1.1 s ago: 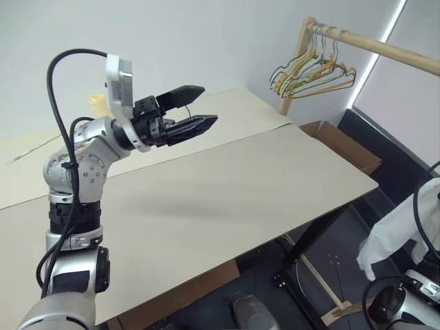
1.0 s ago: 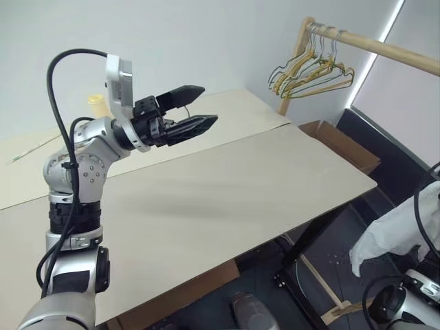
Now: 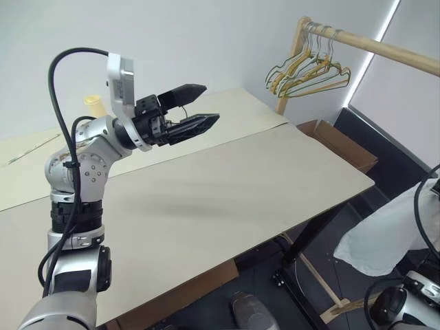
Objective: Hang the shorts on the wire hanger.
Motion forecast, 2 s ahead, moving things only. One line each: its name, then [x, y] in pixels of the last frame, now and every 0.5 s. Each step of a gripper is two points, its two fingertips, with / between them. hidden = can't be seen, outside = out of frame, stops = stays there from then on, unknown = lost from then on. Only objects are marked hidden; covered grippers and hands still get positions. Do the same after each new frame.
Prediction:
white shorts: [395, 230] [388, 223] [381, 219] hidden hidden
left gripper: [207, 87]/[220, 115] [207, 86]/[221, 114] [196, 97]/[212, 126] [167, 139]/[186, 168] [143, 174]/[164, 204]
right gripper: outside outside [375, 87]/[336, 101] [320, 113]/[297, 133] [263, 143]/[256, 168]

